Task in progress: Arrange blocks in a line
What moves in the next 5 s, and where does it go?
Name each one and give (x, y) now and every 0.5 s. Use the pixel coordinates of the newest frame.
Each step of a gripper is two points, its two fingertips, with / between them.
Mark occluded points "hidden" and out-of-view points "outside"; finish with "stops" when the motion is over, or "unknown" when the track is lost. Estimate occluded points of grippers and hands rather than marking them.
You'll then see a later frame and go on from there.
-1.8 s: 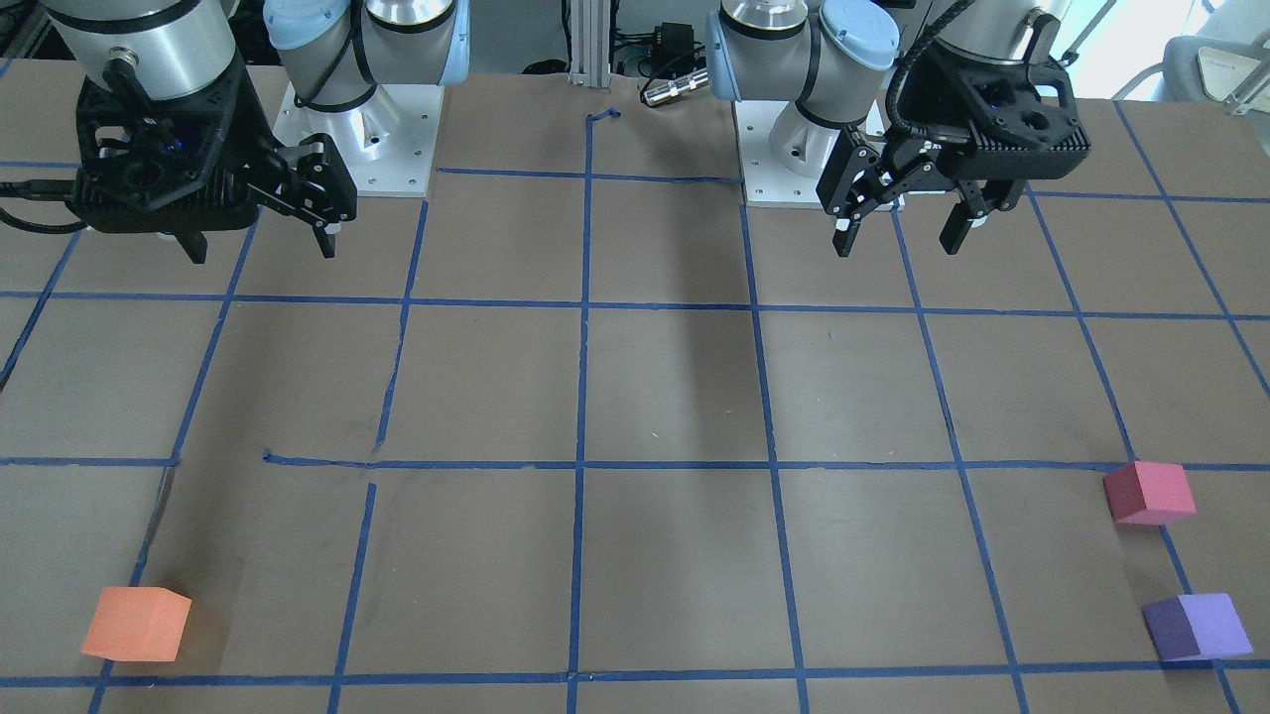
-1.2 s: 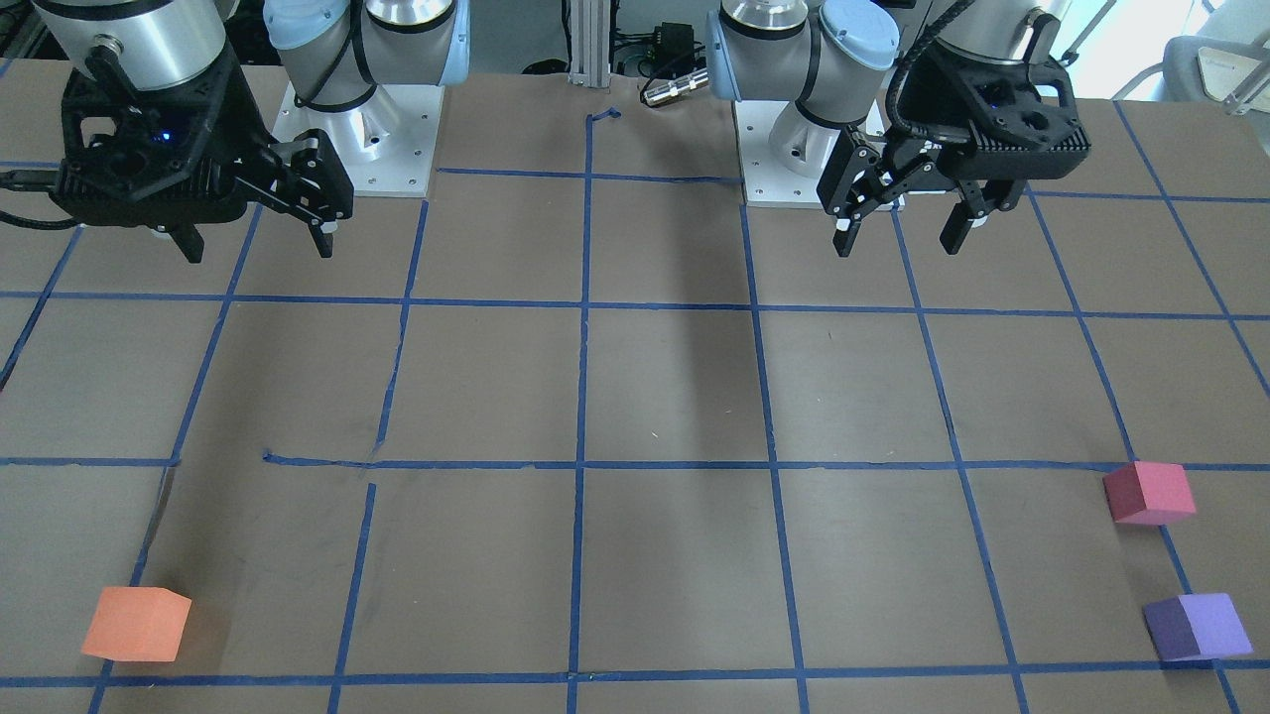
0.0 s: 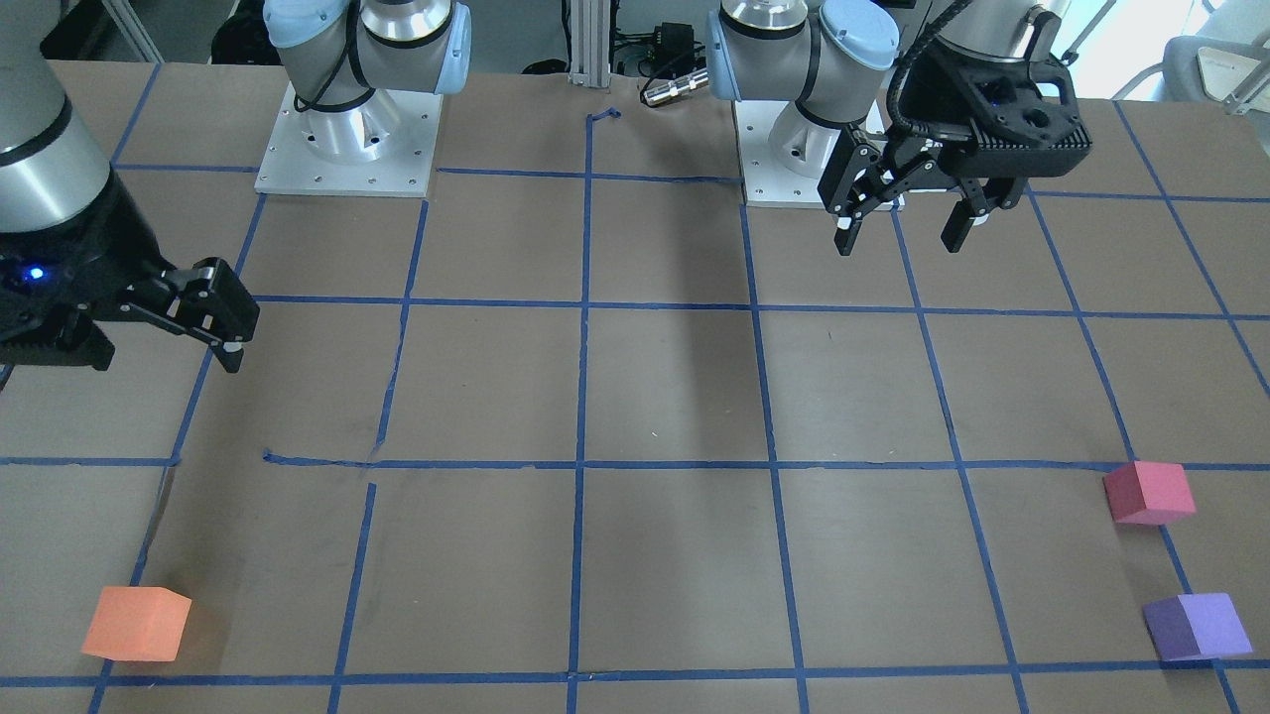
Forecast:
orange block: (135, 623) (135, 623) (135, 623) (135, 623) (135, 623) (135, 623) (140, 626) (186, 626) (408, 594) (545, 568) (615, 549)
robot's right gripper: (237, 362)/(117, 360) (215, 490)/(106, 486) (168, 559)/(69, 553) (175, 602)/(84, 598) (181, 613)/(92, 610) (184, 612)/(108, 610) (174, 611)/(121, 609) (220, 609)/(162, 607) (440, 579)/(385, 576) (590, 541)/(541, 535) (645, 530)/(598, 530)

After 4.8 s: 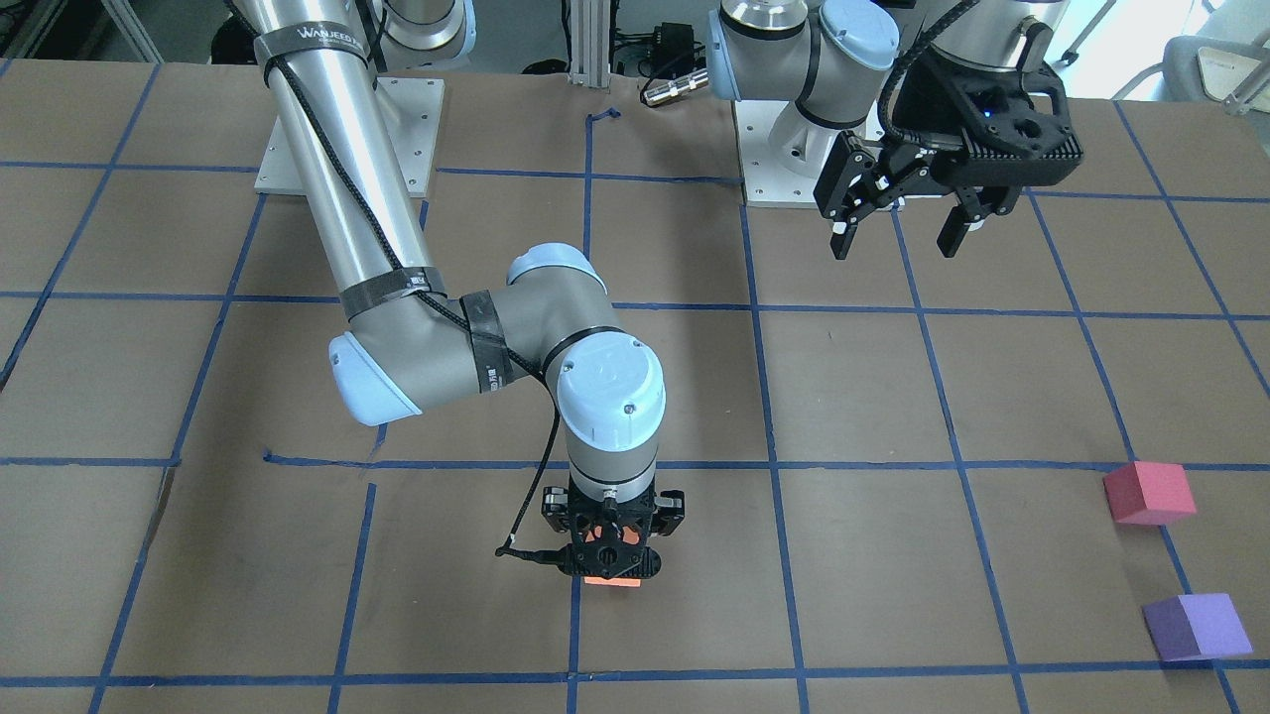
robot's left gripper: (938, 251)/(841, 253) (937, 240)/(840, 242) (932, 239)/(836, 241) (932, 239)/(836, 241) (933, 239)/(837, 241) (935, 238)/(839, 240) (927, 270)/(834, 273) (876, 392)/(788, 398) (748, 486)/(663, 488) (669, 519)/(588, 519) (654, 532)/(578, 534)
robot's right gripper: (637, 535)/(590, 533) (649, 526)/(603, 527) (645, 524)/(599, 524) (634, 524)/(588, 525) (634, 525)/(586, 527) (639, 523)/(560, 524) (535, 520)/(448, 518) (459, 521)/(370, 516) (407, 520)/(314, 515) (373, 512)/(277, 504) (355, 482)/(253, 473)

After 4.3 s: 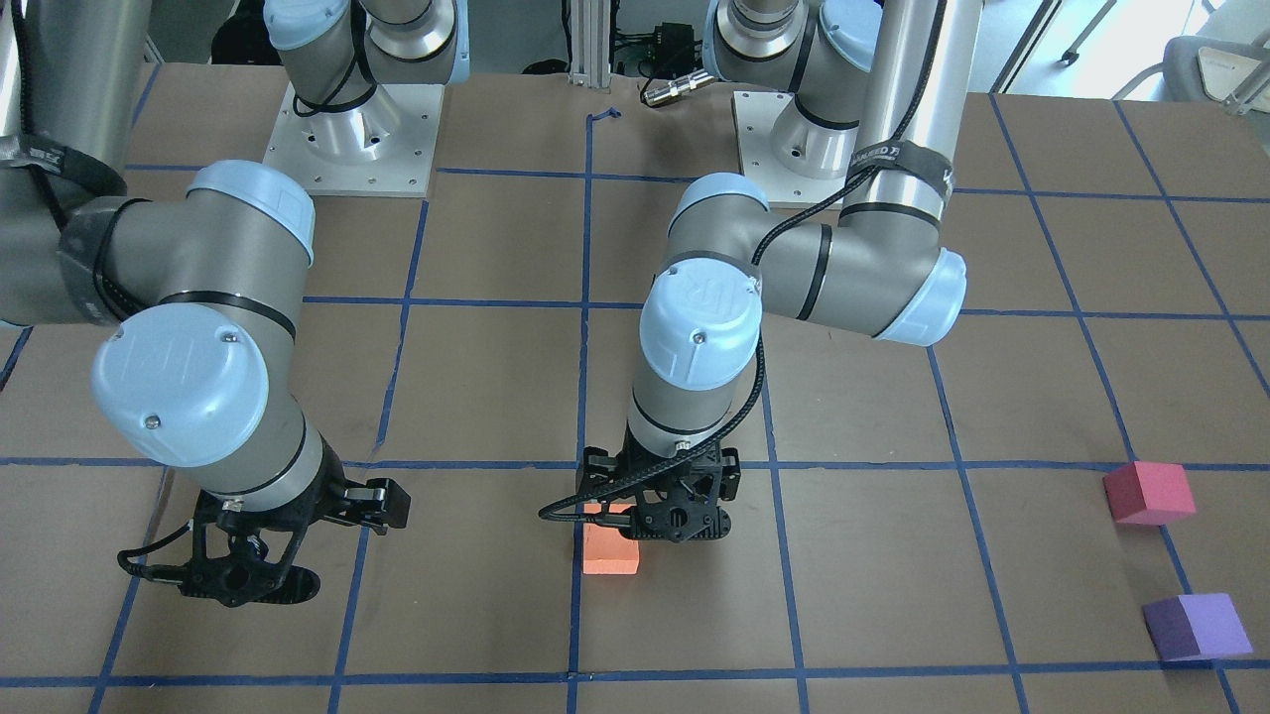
orange block: (611, 537) (611, 537) (611, 537) (611, 537) (611, 537) (737, 542) (884, 546) (1033, 537) (1151, 515) (1176, 526) (1198, 538)
robot's left gripper: (691, 507)/(608, 508) (660, 526)/(583, 527) (648, 543)/(575, 546) (639, 545)/(575, 548) (629, 543)/(586, 546) (714, 555)/(670, 563) (877, 560)/(833, 570) (1043, 540)/(998, 545) (1169, 518)/(1125, 519) (1210, 541)/(1165, 541) (1199, 543)/(1156, 544)
robot's right gripper: (383, 521)/(288, 514) (366, 503)/(269, 495) (335, 435)/(226, 424) (331, 371)/(219, 360) (339, 322)/(230, 310) (339, 277)/(232, 264) stops

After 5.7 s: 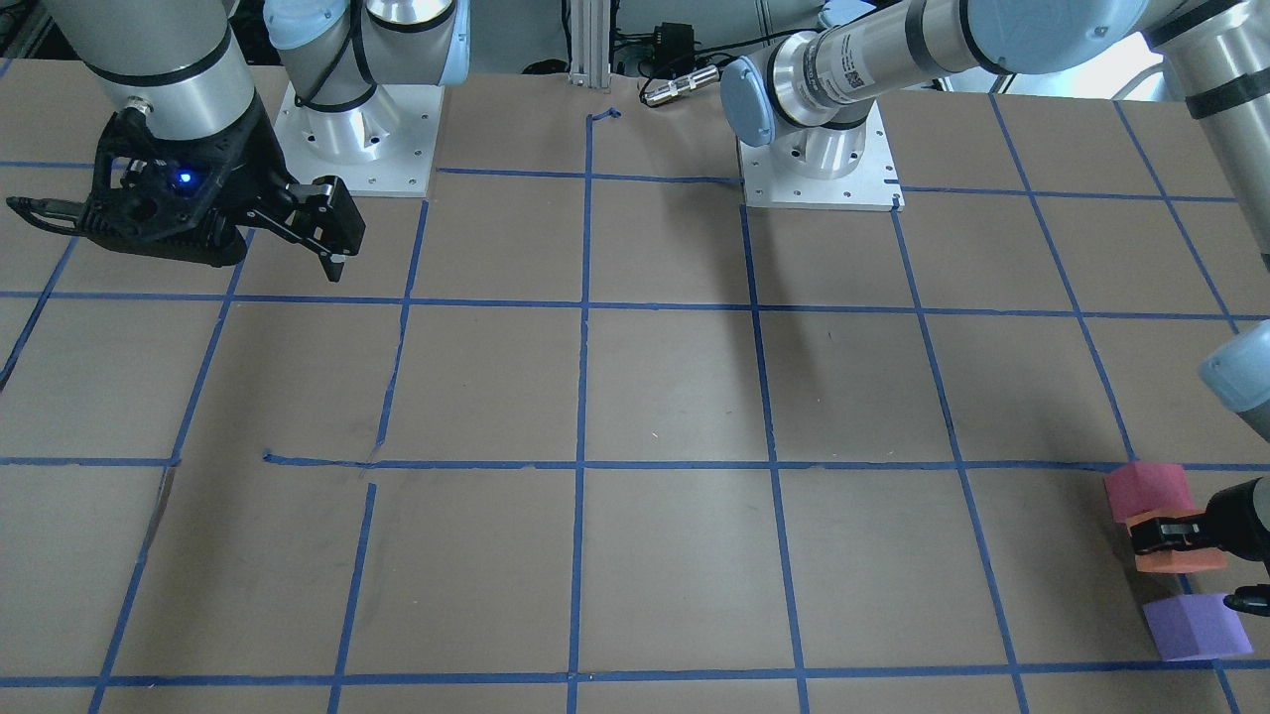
robot's left gripper: (1177, 547)/(1136, 547) (1166, 551)/(1126, 551) (1172, 551)/(1132, 551) (1186, 542)/(1147, 541) (1184, 547)/(1144, 546) (1183, 555)/(1143, 553) (1175, 554)/(1136, 552) (1173, 558)/(1134, 555) (1169, 560)/(1130, 557) (1197, 551)/(1129, 546) (1251, 496)/(1174, 489)

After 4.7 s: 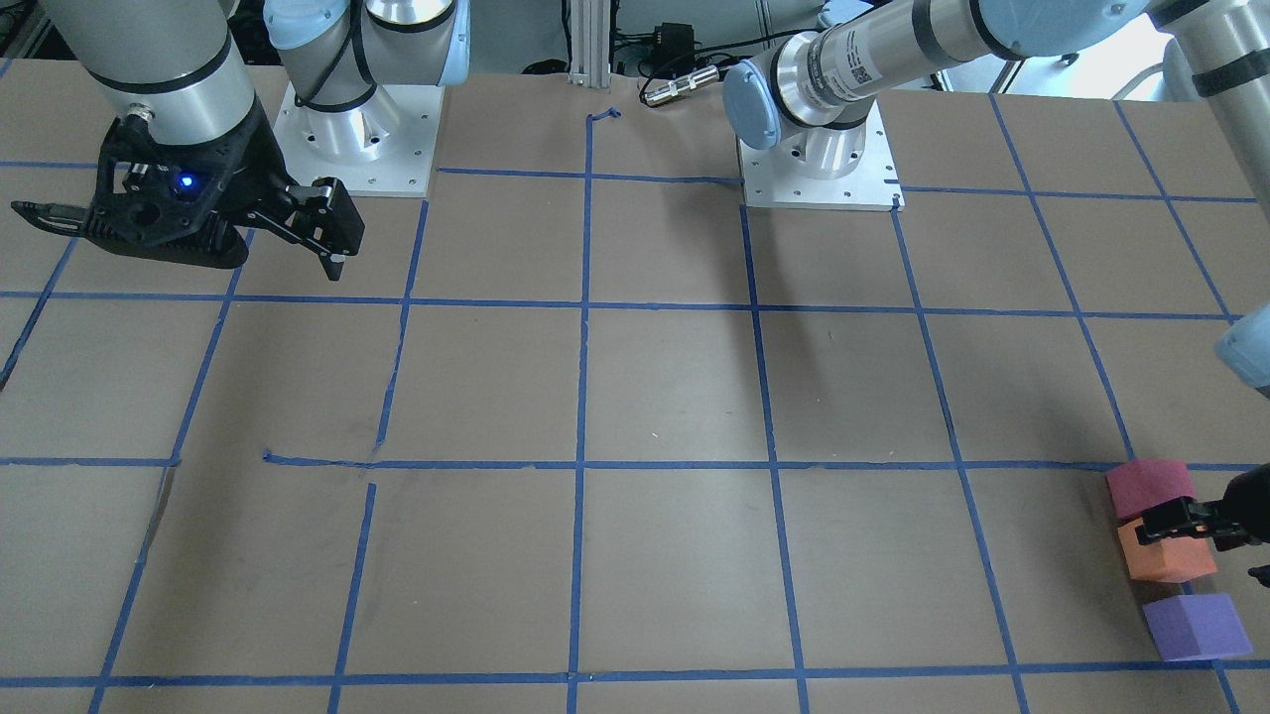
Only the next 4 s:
robot's left gripper: (1212, 542)/(1141, 537) outside/(1192, 428) (1205, 286)/(1116, 284) (1020, 252)/(917, 256) (917, 274)/(817, 275) (894, 280)/(796, 277) stops

